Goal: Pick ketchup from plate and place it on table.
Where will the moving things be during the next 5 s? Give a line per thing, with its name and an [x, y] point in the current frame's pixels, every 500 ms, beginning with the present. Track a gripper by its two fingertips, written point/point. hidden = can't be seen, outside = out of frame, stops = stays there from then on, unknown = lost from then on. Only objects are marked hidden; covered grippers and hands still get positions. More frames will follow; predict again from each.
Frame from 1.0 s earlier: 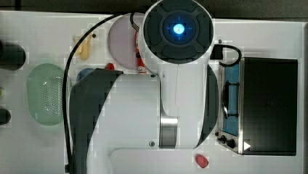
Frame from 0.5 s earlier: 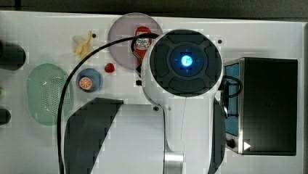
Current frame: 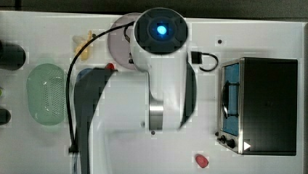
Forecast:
red ketchup bottle: hidden hidden hidden hidden hidden hidden hidden hidden hidden [169, 92] [166, 101]
gripper: [164, 85]/[142, 65] [160, 75]/[138, 64] [159, 64]/[138, 59] [157, 57]/[138, 54] [154, 52]/[135, 50] [151, 50]/[138, 49] [153, 49]/[139, 48] [164, 53]/[147, 49] [174, 76]/[157, 67] [176, 100]/[164, 91] [173, 109]/[159, 99]

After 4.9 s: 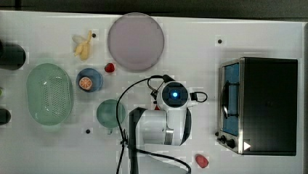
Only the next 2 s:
gripper: [173, 108]/[160, 99] [176, 107]/[159, 95] [180, 92]/[160, 75] [189, 84]/[163, 61] [188, 92]/[162, 68]

